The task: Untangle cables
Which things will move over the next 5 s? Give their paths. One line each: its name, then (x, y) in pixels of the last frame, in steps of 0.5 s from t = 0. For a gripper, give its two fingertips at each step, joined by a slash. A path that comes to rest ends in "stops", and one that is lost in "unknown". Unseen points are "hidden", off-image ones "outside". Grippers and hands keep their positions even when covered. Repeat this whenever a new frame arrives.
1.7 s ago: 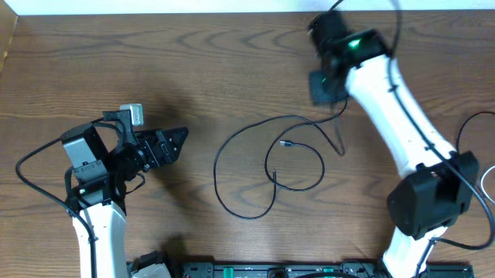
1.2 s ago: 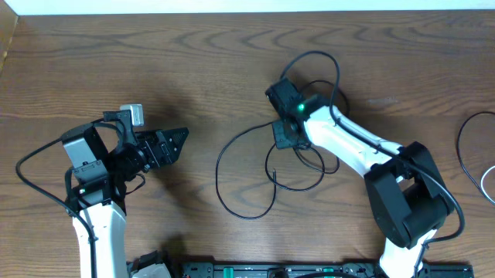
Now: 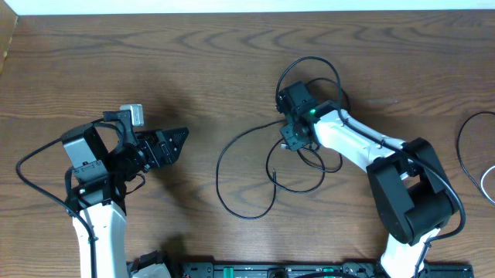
black USB cable: (287, 154) (287, 153) (288, 152) (288, 152) (288, 153) (283, 151) (274, 145) (268, 144) stops
robot's right gripper: (290, 138)/(303, 131) (291, 136)/(305, 124) (291, 137)/(304, 123) (290, 137)/(303, 123) (290, 140)/(303, 126) (297, 137)/(297, 137) (290, 104)/(290, 104) (286, 94)/(291, 90) (262, 125)/(279, 120) (255, 133)/(272, 130) (250, 130)/(269, 128)

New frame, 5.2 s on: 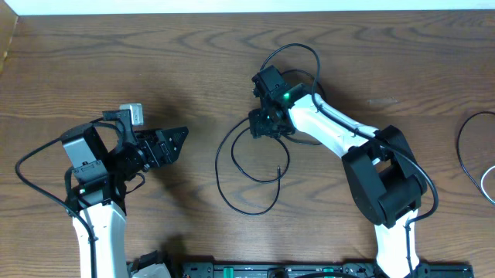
black USB cable: (269, 144) (269, 143) (269, 143) (269, 143) (268, 144) (266, 145) (256, 148) (251, 148) (252, 147) (250, 145) (250, 143)
robot's right gripper: (252, 130)/(271, 128) (254, 124)/(271, 118) (263, 130)/(282, 124) (259, 134)/(277, 128) (248, 136)/(267, 130) (246, 140)/(265, 134) (225, 144)/(242, 137) (212, 143)/(231, 135) (210, 143)/(231, 134) (211, 140)/(227, 133) (214, 142)/(231, 134)

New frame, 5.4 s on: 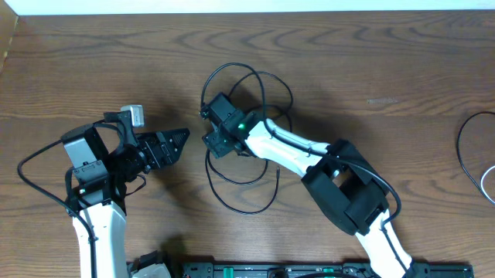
black USB cable: (250, 141) (246, 141) (243, 141) (234, 117) (280, 112) (326, 111) (369, 118) (413, 126) (442, 129) (440, 122) (443, 125)
robot's left gripper: (164, 132)/(186, 131) (150, 136)/(175, 128) (150, 139)/(174, 130) (150, 139)/(174, 130) (150, 139)/(174, 130) (151, 139)/(175, 130) (154, 138)/(178, 130) (158, 141)/(181, 132) (162, 147)/(184, 137) (169, 146)/(188, 138) (171, 148)/(190, 140)
robot's right gripper: (212, 146)/(230, 134) (202, 148)/(221, 135) (200, 150)/(218, 137) (215, 143)/(215, 143) (246, 129)/(246, 129) (305, 86)/(305, 86) (424, 18)/(424, 18) outside outside outside outside

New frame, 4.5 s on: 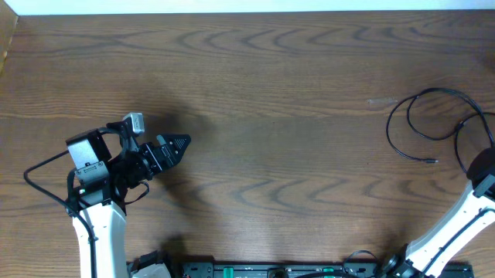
robot's left gripper: (169, 146)/(188, 138) (171, 148)/(190, 140) (170, 147)/(190, 141) (159, 142)/(184, 138) (162, 125)/(191, 125) (172, 121)/(202, 122) (173, 124)/(203, 125) (169, 143)/(205, 151) (165, 157)/(201, 163) stops
robot's right gripper: outside outside (426, 45)/(465, 57) (373, 54)/(416, 53) (367, 52)/(412, 50) (390, 39)/(446, 40) (377, 100)/(426, 105) (373, 151)/(419, 156) (373, 171)/(419, 175) stops

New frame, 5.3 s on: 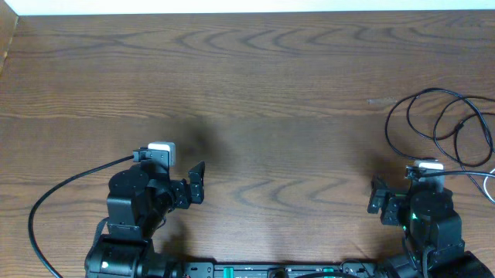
robot's left gripper: (164, 159)/(204, 165) (164, 159)/(204, 165) (153, 150)/(196, 156) (146, 155)/(190, 161) (138, 154)/(183, 157) (147, 149)/(188, 151) (142, 150)/(183, 150) (139, 159)/(179, 155) stops
robot's right gripper: (374, 177)/(420, 182) (375, 187)/(421, 191) stops

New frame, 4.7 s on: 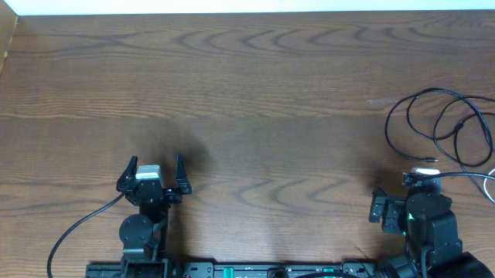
robot's right gripper: (375, 188)/(421, 192) (375, 188)/(421, 192) (385, 176)/(429, 185) (385, 163)/(428, 171) (381, 153)/(424, 158) (377, 153)/(420, 156) stops

